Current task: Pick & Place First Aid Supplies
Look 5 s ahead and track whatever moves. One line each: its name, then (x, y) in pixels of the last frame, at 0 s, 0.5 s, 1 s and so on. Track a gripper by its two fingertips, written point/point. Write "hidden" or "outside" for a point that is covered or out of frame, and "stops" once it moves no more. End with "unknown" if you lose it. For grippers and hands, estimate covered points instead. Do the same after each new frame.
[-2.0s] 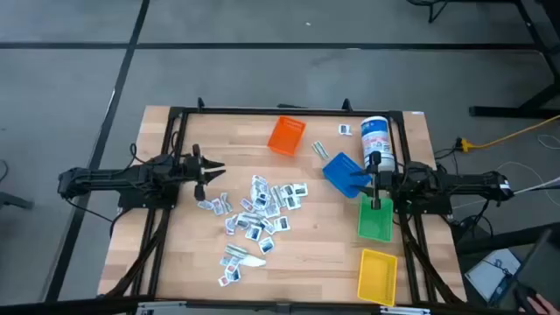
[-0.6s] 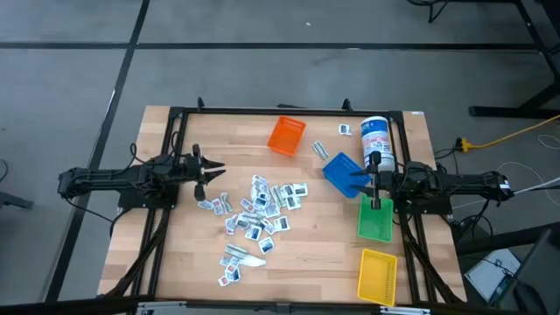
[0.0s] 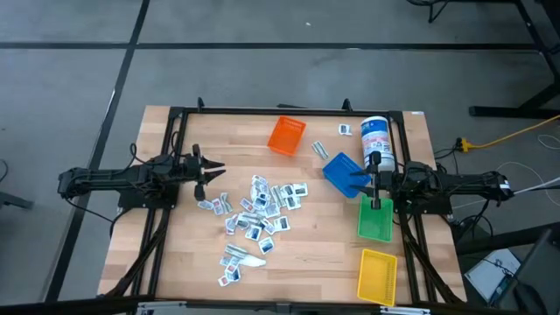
robot's right gripper: (348, 186)/(348, 176) (350, 191)/(348, 182) (353, 182)/(351, 174) (348, 171)/(348, 163) (317, 178)/(318, 168) (285, 194)/(286, 184) (279, 208)/(278, 198) (281, 205)/(281, 195) (291, 214)/(289, 205) stops

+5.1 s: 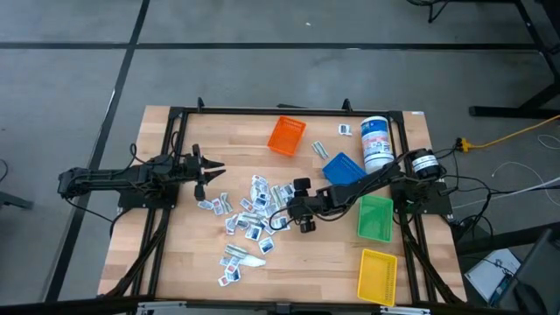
white square wipe packet: (292, 202) (292, 202) (292, 202) hidden hidden hidden hidden hidden (288, 140) stops
robot's right gripper: (291, 210)/(290, 201) (291, 207)/(291, 206) (290, 203)/(290, 203) (277, 190)/(277, 190) (276, 164)/(277, 164) (284, 141)/(284, 141) (289, 127)/(290, 127) (288, 128)/(289, 125) (285, 134)/(288, 129) (311, 139)/(315, 134) (315, 149)/(319, 145)

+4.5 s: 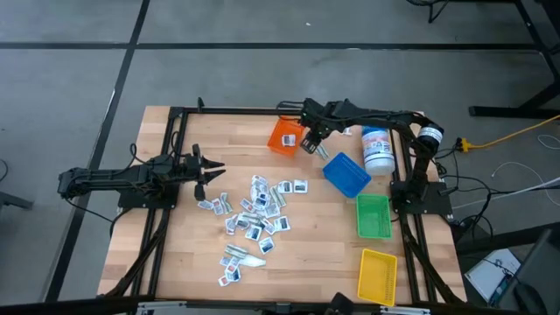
robot's right gripper: (311, 139)/(315, 134) (315, 149)/(319, 145) (314, 155)/(317, 151) (313, 158)/(314, 157) (313, 153)/(313, 153) (307, 137)/(307, 137) (317, 150)/(317, 150) (341, 167)/(341, 166) (343, 172)/(343, 171) (343, 174)/(345, 171) (336, 176)/(340, 171)

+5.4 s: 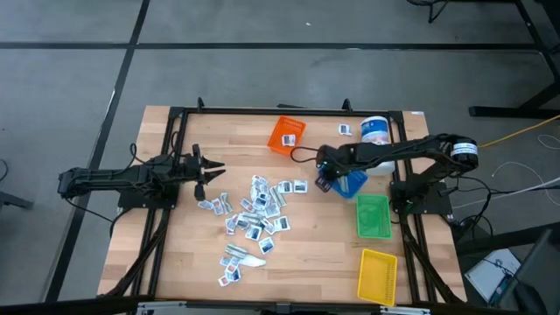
wrapped bandage strip: (343, 182) (337, 182) (332, 181) stops
blue plastic basket: (343, 176) (337, 176) (331, 176) stops
robot's right gripper: (320, 175)/(324, 170) (300, 180)/(302, 174) (318, 145)/(321, 139) (337, 135)/(339, 128) (346, 134)/(348, 127) (349, 138)/(349, 132) (341, 135)/(342, 129) (336, 129)/(341, 125) (337, 136)/(341, 131) stops

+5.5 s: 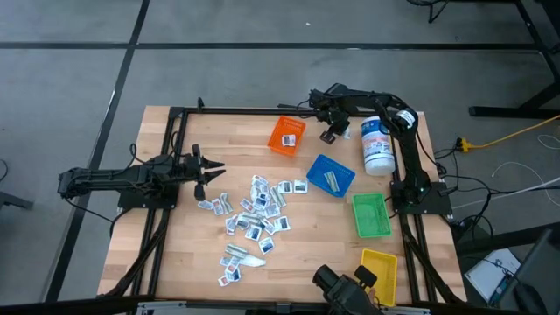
white square wipe packet: (345, 132) (329, 125) hidden hidden hidden hidden hidden (283, 146) stops
robot's right gripper: (342, 135)/(342, 134) (328, 126)/(328, 126) (306, 127)/(306, 127) (291, 135)/(291, 135) (290, 138)/(290, 137) (290, 140)/(290, 135) (301, 147)/(301, 142) (316, 159)/(317, 156) (322, 173)/(322, 170) (301, 161)/(301, 158) (297, 181)/(297, 179)

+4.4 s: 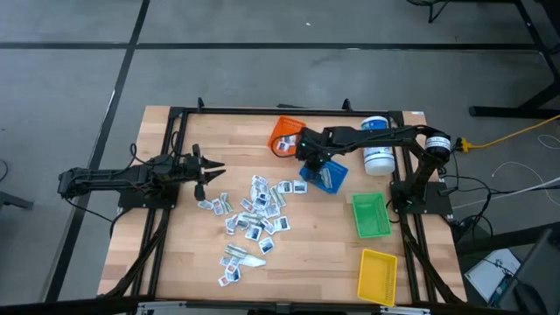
wrapped bandage strip: (326, 178) (326, 178) hidden hidden (333, 169) (332, 168) (330, 168) (329, 167) hidden hidden hidden
blue plastic basket: (324, 173) (324, 173) (326, 168) (327, 164) stops
robot's right gripper: (305, 165)/(305, 163) (294, 171)/(294, 169) (308, 192)/(308, 190) (310, 181)/(310, 178) (299, 180)/(299, 178) (297, 180)/(297, 177) (296, 186)/(295, 179) (290, 194)/(288, 185) (299, 192)/(298, 184) (299, 188)/(298, 188) (297, 181)/(296, 180)

